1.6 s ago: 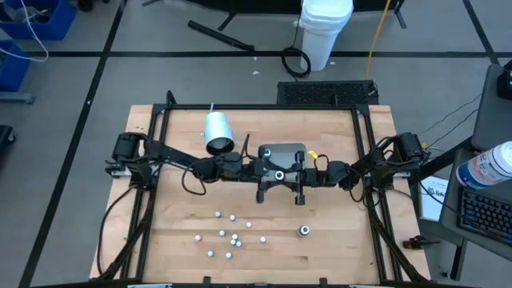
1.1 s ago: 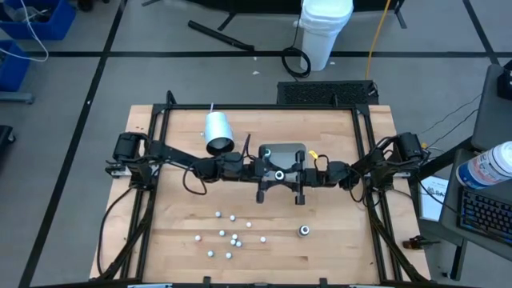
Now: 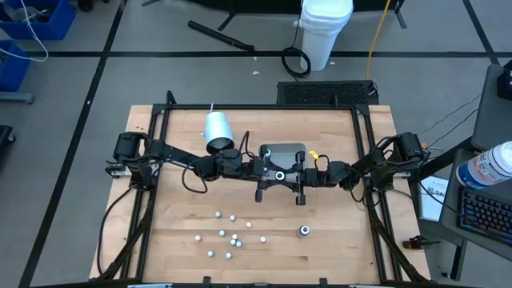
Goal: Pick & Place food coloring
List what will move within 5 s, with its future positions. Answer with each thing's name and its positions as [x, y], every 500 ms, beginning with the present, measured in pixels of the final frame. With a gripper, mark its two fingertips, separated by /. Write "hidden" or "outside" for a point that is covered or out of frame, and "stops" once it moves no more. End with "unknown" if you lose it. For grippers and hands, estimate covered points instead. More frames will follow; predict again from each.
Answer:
food coloring bottle: [279, 175] [279, 172] [279, 169] [280, 167] [281, 168] [282, 168] [281, 166] [281, 164] [283, 164] [279, 163] [274, 162]
robot's left gripper: [288, 174]/[287, 183] [287, 173]/[287, 181] [287, 164]/[287, 172] [288, 162]/[288, 170] [288, 162]/[289, 170] [288, 163]/[289, 171] [286, 161]/[288, 168] [286, 159]/[289, 166] [293, 153]/[296, 159] [278, 156]/[284, 161] [275, 152]/[281, 156]
robot's right gripper: [275, 177]/[276, 171] [275, 177]/[275, 170] [275, 175]/[276, 164] [287, 172]/[289, 158] [297, 170]/[299, 156] stops

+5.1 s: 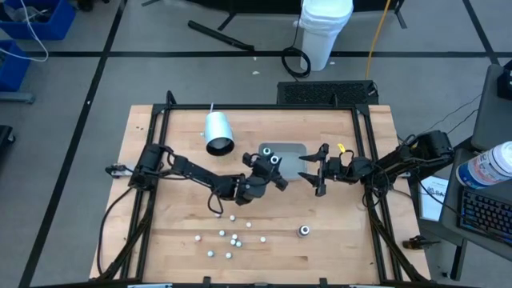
food coloring bottle: [274, 162] [275, 164] [277, 166] [277, 166] [278, 164] [283, 167] [281, 169] [279, 170] [277, 169] stops
robot's left gripper: [275, 152]/[281, 156] [280, 153]/[286, 158] [278, 158]/[284, 162] [278, 157]/[284, 162] [275, 154]/[281, 158] [282, 158]/[289, 161] [279, 159]/[286, 162] [276, 160]/[283, 162] [276, 160]/[283, 162] [270, 161]/[285, 165] [273, 162]/[286, 167]

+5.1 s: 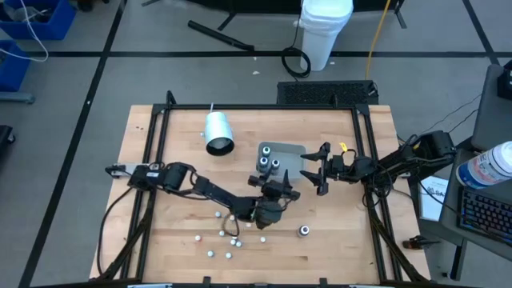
robot's left gripper: [274, 163]/[286, 168] [263, 154]/[267, 159] [233, 174]/[233, 174] [220, 174]/[220, 175] [217, 179]/[216, 182] [217, 167]/[217, 168] [216, 163]/[216, 166] stops
robot's right gripper: [299, 169]/[300, 156] [298, 173]/[299, 159] [300, 175]/[300, 161] [298, 180]/[297, 167] [272, 175]/[274, 161] [285, 166]/[288, 153] [284, 169]/[286, 156] [283, 167]/[286, 154] [275, 170]/[278, 157] stops

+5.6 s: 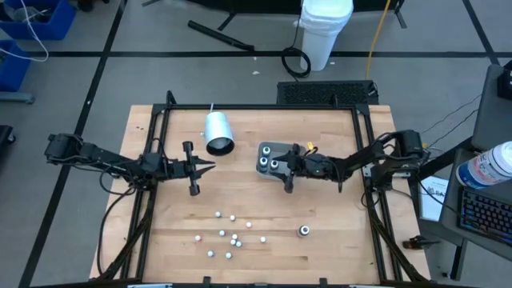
robot's right gripper: [269, 170]/[272, 158] [268, 169]/[271, 158] [269, 165]/[270, 159] [268, 164]/[270, 159] [269, 166]/[270, 161] [268, 168]/[270, 158] [268, 165]/[271, 152] [292, 192]/[290, 176] [323, 228]/[322, 210] [317, 236]/[316, 219] [311, 235]/[309, 220]

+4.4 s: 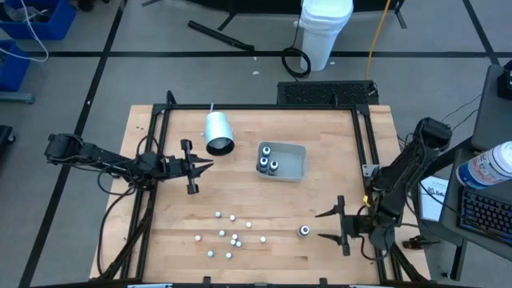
food coloring bottle: [303, 231] [303, 231] [303, 231] [303, 230] [303, 229] [302, 228] [297, 226] [287, 209] [279, 167] [281, 149] [280, 150]
robot's right gripper: [317, 235]/[316, 218] [311, 235]/[310, 219] [305, 237]/[303, 222] [303, 236]/[302, 221] [303, 234]/[302, 223] [303, 232]/[302, 225] [299, 231]/[298, 224] [290, 213]/[289, 205] [278, 166]/[278, 159] [281, 146]/[283, 140] [279, 151]/[281, 145]

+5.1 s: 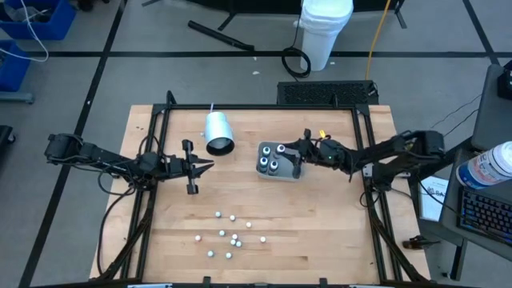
robot's right gripper: [278, 150]/[280, 144] [276, 151]/[278, 145] [271, 154]/[273, 149] [271, 155]/[273, 149] [271, 155]/[274, 146] [276, 160]/[278, 148] [293, 185]/[293, 185] [298, 186]/[298, 185] [298, 190]/[298, 189] [298, 189]/[298, 189] [290, 214]/[290, 214]

